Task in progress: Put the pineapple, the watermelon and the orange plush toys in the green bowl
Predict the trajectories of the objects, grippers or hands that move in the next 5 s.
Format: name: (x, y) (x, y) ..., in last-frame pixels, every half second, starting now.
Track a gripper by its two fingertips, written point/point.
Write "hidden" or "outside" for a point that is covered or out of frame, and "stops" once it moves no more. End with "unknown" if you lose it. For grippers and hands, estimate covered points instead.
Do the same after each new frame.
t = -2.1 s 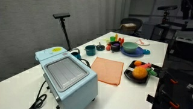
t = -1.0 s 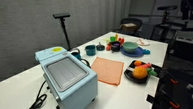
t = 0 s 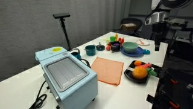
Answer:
pineapple plush toy: (143, 73) (143, 73) (143, 73) (143, 73) (142, 73) (141, 72) (136, 61) (137, 45) (138, 34) (134, 33) (130, 40)
gripper: (158, 48)/(157, 51) (157, 51)/(157, 53) (147, 51)/(146, 53) (142, 60)/(144, 63) (139, 67)/(142, 72) (138, 70)/(140, 74) (133, 62)/(133, 63) (133, 42)/(133, 42) (140, 31)/(140, 31) (134, 31)/(133, 31) (129, 39)/(129, 39)

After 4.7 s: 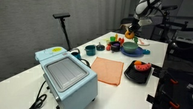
pineapple plush toy: (131, 36) (129, 44) (128, 46) (129, 47) (129, 47) (129, 47) hidden hidden (129, 47) stops
watermelon slice plush toy: (143, 67) (143, 67) (143, 67) (143, 67) (143, 67) (143, 67) (143, 67) (142, 67) (142, 66) (138, 54) (135, 40)
orange plush toy: (138, 63) (138, 63) (138, 63) (138, 63) (138, 63) (138, 63) (138, 63) (138, 63) (138, 63) (138, 64) (144, 67)
gripper: (131, 34)/(130, 35) (129, 43)/(127, 44) (129, 43)/(125, 45) (131, 44)/(128, 48) (134, 56)/(135, 61) (140, 63)/(142, 67) (138, 64)/(142, 69) (138, 66)/(141, 69) (138, 67)/(139, 68) (133, 53)/(133, 54) (132, 37)/(132, 37)

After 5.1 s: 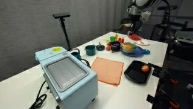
watermelon slice plush toy: (135, 37) (129, 38) (129, 45) (130, 46) stops
gripper: (131, 34)/(131, 35) (127, 36)/(127, 36) (127, 42)/(126, 42) (130, 44)/(127, 47) (137, 45)/(134, 50) (139, 56)/(139, 62) (141, 62)/(143, 68) (145, 64)/(146, 70) (148, 63)/(150, 69) (158, 62)/(159, 64) (158, 55)/(159, 60)

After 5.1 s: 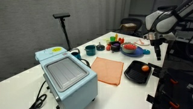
gripper: (158, 55)/(159, 60) (156, 53)/(157, 59) (155, 52)/(156, 57) (155, 52)/(156, 57) (152, 53)/(153, 58) (151, 57)/(155, 60) stops

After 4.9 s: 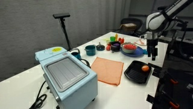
orange plush toy: (145, 68) (145, 68) (145, 68) (145, 68) (145, 68) (145, 69) (145, 68) (142, 61) (136, 45) (132, 39) (131, 41)
gripper: (150, 57)/(154, 60) (150, 57)/(154, 60) (148, 58)/(152, 60) (147, 61)/(151, 64) (146, 63)/(150, 66) (145, 65)/(149, 69) (144, 67)/(146, 69) (142, 61)/(142, 62) (136, 44)/(136, 44) (132, 37)/(132, 37) (133, 40)/(132, 40)

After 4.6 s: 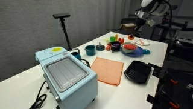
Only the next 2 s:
orange plush toy: (131, 37) (131, 42) (131, 45) stops
gripper: (132, 37)/(132, 37) (133, 40)/(132, 41) (134, 40)/(132, 42) (140, 38)/(138, 40) (145, 37)/(146, 39)

